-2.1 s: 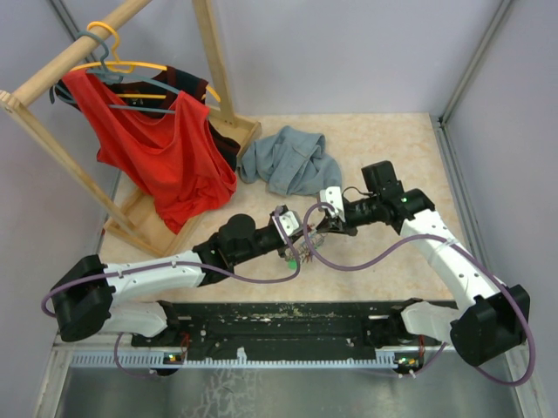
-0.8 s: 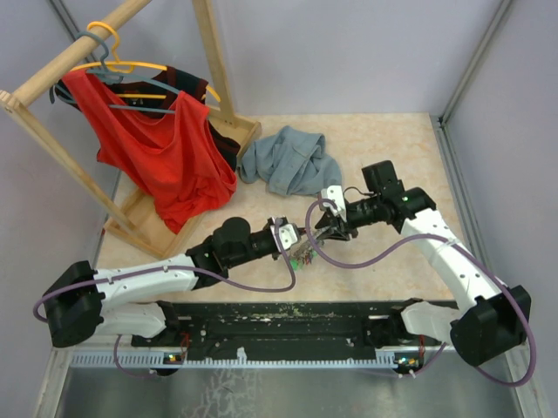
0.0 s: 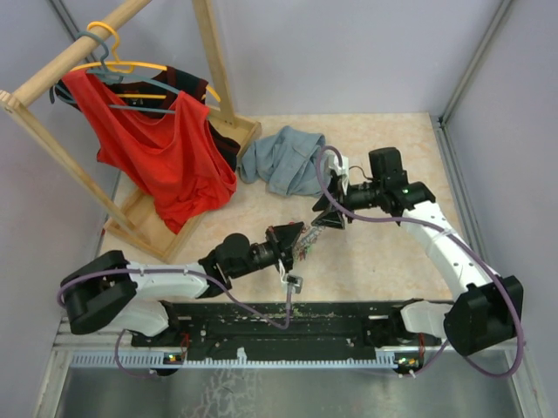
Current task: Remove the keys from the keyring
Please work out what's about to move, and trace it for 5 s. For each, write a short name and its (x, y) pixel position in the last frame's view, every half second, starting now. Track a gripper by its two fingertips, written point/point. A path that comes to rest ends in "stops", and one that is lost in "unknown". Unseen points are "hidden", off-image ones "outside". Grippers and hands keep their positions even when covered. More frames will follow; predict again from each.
large keyring with blue grip: (305, 239) (318, 239) (319, 243) (320, 247) (322, 247) (324, 245) (327, 245) (329, 242) stops
red-headed key: (304, 227) (303, 212) (305, 210) (308, 212) (307, 215) (308, 216) (311, 214) (315, 216) stops
robot's left gripper: (304, 226)/(304, 226) (313, 213)/(313, 213) (314, 212)/(314, 212) (319, 217)/(319, 217) (319, 219)/(319, 219) (323, 217)/(320, 220) (319, 221)/(319, 230) (302, 216)/(309, 227) (278, 205)/(292, 219) (299, 220)/(307, 235) (305, 221)/(310, 229)
robot's right gripper: (311, 222)/(312, 209) (310, 216)/(311, 206) (308, 214)/(307, 207) (306, 213)/(306, 211) (306, 213)/(306, 213) (306, 210)/(306, 210) (308, 208)/(308, 208) (311, 207)/(311, 207) stops

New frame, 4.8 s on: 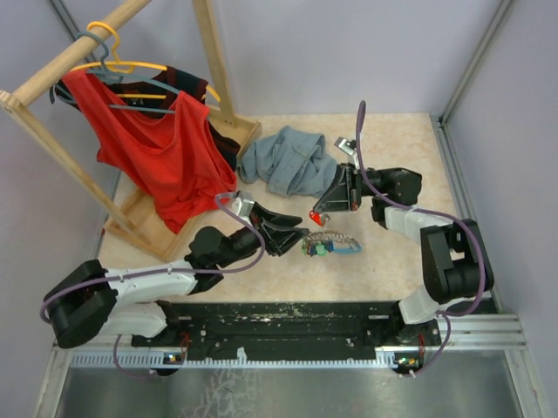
large keyring with blue grip: (331, 242) (331, 242) (330, 241) (329, 239) (319, 236) (318, 231) (317, 227) (320, 232) (321, 229) (320, 232) (315, 237)
red-headed key: (317, 218) (317, 217) (316, 216) (315, 214) (309, 212) (308, 203) (314, 194) (317, 197) (316, 199) (315, 201) (313, 203)
robot's left gripper: (302, 220)/(308, 229) (314, 219)/(319, 227) (323, 216)/(325, 219) (322, 217)/(322, 217) (309, 218)/(309, 218) (313, 209)/(313, 209) (320, 201)/(320, 201) (321, 205)/(321, 205) (321, 208)/(321, 208) (320, 209)/(320, 209) (319, 209)/(317, 216)
robot's right gripper: (313, 208)/(313, 208) (313, 207)/(313, 207) (313, 207)/(313, 207) (313, 208)/(313, 207) (324, 185)/(321, 178) (337, 134)/(343, 119) (328, 199)/(329, 167) (317, 209)/(318, 189) (316, 203)/(317, 197) stops

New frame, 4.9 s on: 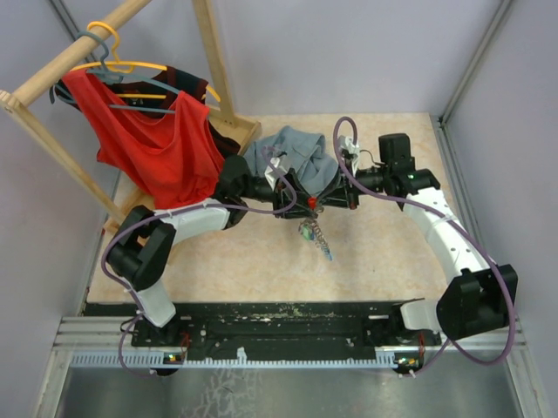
red-headed key: (313, 203) (313, 201) (314, 201) (315, 201) (313, 202) (313, 203) (312, 204) (312, 204) (311, 207) (312, 213) (313, 218)
robot's left gripper: (320, 208)/(317, 215) (319, 208)/(319, 209) (319, 207)/(319, 209) (318, 210)/(318, 210) (318, 212)/(318, 212) (318, 213)/(318, 213) (317, 213)/(317, 213) (316, 211)/(316, 211) (314, 210)/(314, 214) (299, 220)/(297, 230) (302, 217)/(302, 224)
robot's right gripper: (314, 201)/(314, 201) (314, 200)/(314, 199) (315, 199)/(315, 198) (315, 203)/(315, 196) (312, 206)/(313, 197) (311, 205)/(311, 200) (310, 206)/(310, 200) (309, 205)/(309, 203) (308, 206)/(308, 205) (311, 213)/(311, 212) (312, 216)/(312, 215)

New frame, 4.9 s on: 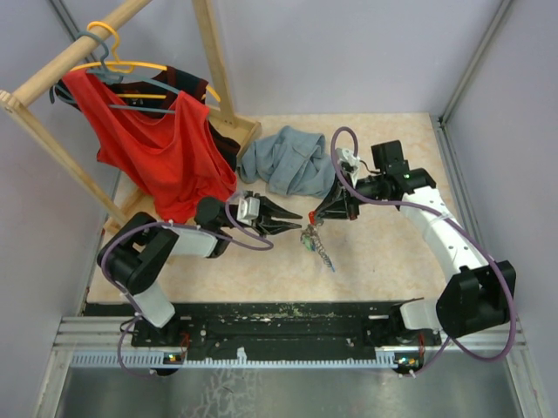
robot's left gripper: (301, 218)/(301, 224) (310, 219)/(310, 227) (314, 225)/(313, 232) (316, 230)/(316, 231) (315, 227)/(315, 227) (312, 222)/(312, 222) (310, 221)/(310, 229) (307, 226)/(307, 236) (306, 224)/(305, 232) stops

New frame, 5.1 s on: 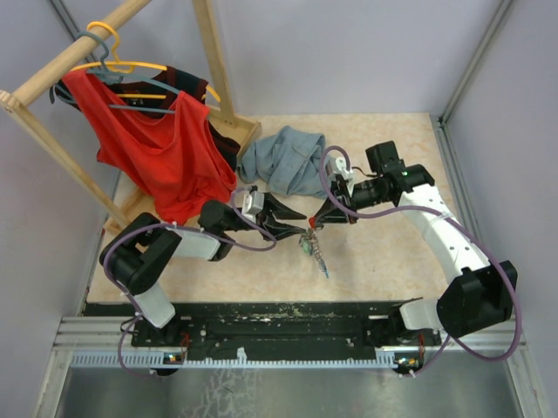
red-headed key: (313, 223) (312, 220) (311, 216) (312, 214) (311, 213) (311, 213) (311, 213) (310, 212) (307, 213) stops
robot's left gripper: (306, 217)/(305, 229) (314, 219)/(314, 231) (318, 217)/(318, 224) (320, 215)/(320, 220) (320, 213)/(320, 219) (320, 214)/(320, 218) (318, 212)/(318, 218) (317, 216)/(317, 216) (311, 216)/(311, 216) stops
robot's right gripper: (312, 221)/(312, 220) (311, 218)/(311, 217) (311, 215)/(311, 215) (311, 215)/(311, 214) (311, 214)/(311, 213) (311, 214)/(311, 213) (311, 214)/(311, 213) (310, 213)/(310, 210) (310, 215)/(309, 205) (309, 214)/(309, 206) (306, 214)/(306, 209)

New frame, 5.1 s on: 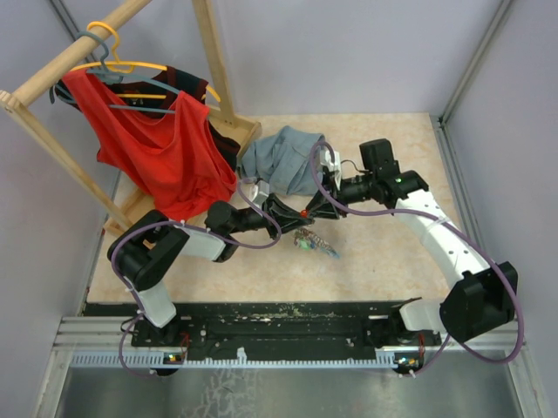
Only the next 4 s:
large keyring with blue grip: (316, 241) (313, 243) (312, 243) (312, 245) (308, 247) (304, 248) (300, 245) (296, 237) (296, 229)
red-headed key: (304, 214) (305, 216) (304, 216) (304, 215) (304, 215) (304, 214) (303, 213) (298, 205) (294, 195)
robot's left gripper: (311, 220)/(311, 220) (311, 220)/(311, 220) (311, 221)/(311, 221) (312, 218)/(312, 221) (313, 221)/(313, 221) (313, 221)/(313, 221) (310, 217)/(310, 217) (305, 209)/(305, 209) (301, 197)/(301, 197)
robot's right gripper: (305, 215)/(305, 210) (304, 214)/(304, 212) (303, 214)/(303, 213) (303, 214)/(303, 213) (303, 214)/(303, 213) (304, 217)/(304, 209) (317, 212)/(317, 204) (314, 220)/(314, 214) (304, 223)/(303, 217)

